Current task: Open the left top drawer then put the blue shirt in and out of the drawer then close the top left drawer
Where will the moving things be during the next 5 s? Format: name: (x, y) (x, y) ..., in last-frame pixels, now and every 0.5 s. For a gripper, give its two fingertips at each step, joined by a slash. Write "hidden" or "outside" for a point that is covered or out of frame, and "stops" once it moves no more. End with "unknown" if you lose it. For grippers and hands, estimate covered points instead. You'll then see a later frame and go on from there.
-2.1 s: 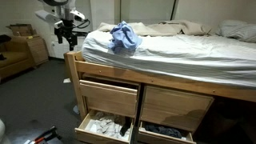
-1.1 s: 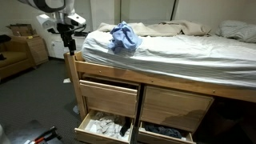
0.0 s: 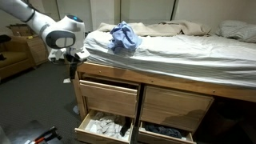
gripper: (74, 78)/(75, 69) (87, 86)/(88, 77) (86, 89)/(88, 80) (92, 96)/(93, 87) (92, 94)/(94, 85) (98, 88)/(99, 79) (99, 88)/(101, 79) (104, 89)/(106, 81) (106, 92)/(107, 84) (108, 94)/(110, 86) (106, 95)/(110, 88)

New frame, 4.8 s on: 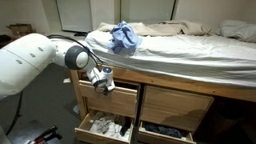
wooden drawer: (109, 97) (107, 98) (104, 101) (101, 103) (99, 106) stops
gripper: (107, 95)/(110, 87) (105, 96)/(109, 90) (96, 99)/(103, 96) (84, 102)/(92, 102) (80, 104)/(89, 105) (86, 97)/(95, 97) (86, 74)/(97, 70) (88, 61)/(98, 54) (97, 62)/(104, 54) (111, 38)/(117, 28) (117, 29)/(122, 17)

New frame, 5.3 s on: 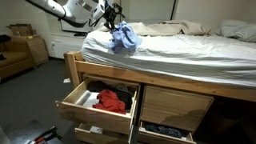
blue shirt: (124, 38) (124, 38) (124, 38) (124, 38) (125, 38) (125, 38) (123, 40) (119, 43) (115, 46) (101, 56) (94, 70)
gripper: (118, 30)/(123, 17) (115, 35)/(121, 24) (107, 32)/(115, 23) (103, 32)/(111, 24) (105, 35)/(113, 27) (111, 37)/(119, 29) (119, 46)/(124, 44) (118, 45)/(118, 44) (104, 37)/(104, 37) (90, 25)/(90, 25) (88, 41)/(88, 41)

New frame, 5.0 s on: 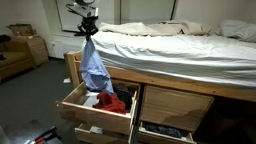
blue shirt: (94, 70) (91, 79) (91, 83) (90, 95) (89, 98) stops
gripper: (88, 41)/(88, 41) (87, 54)/(87, 54) (87, 59)/(87, 59) (86, 61)/(88, 60) (86, 61)/(88, 60) (84, 64)/(89, 63) (84, 82)/(93, 83) (84, 82)/(94, 83) (81, 87)/(92, 89) (83, 91)/(93, 93) (84, 96)/(94, 96)

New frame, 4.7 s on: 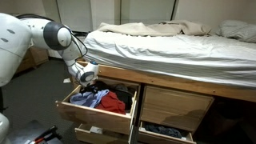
blue shirt: (89, 98) (89, 98) (89, 98) (89, 99) (89, 99) (93, 95) (100, 89) (109, 76) (110, 50) (93, 33) (102, 38)
gripper: (83, 96)/(93, 96) (86, 96)/(96, 96) (87, 98)/(96, 98) (88, 99)/(93, 98) (90, 99)/(90, 99) (100, 88)/(100, 87) (111, 67)/(111, 67) (112, 44)/(112, 43) (105, 8)/(105, 8) outside outside

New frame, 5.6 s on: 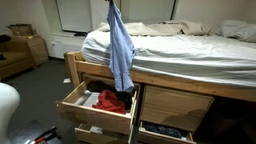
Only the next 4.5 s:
blue shirt: (121, 50) (111, 47) (112, 50) (116, 50) (119, 36) (129, 23) (115, 22) (121, 35) (120, 45) (120, 45)
gripper: (113, 3)/(113, 3) (112, 5)/(112, 5) (112, 5)/(112, 5) (115, 8)/(115, 8) outside outside outside outside (131, 24)/(131, 24) (130, 25)/(133, 24)

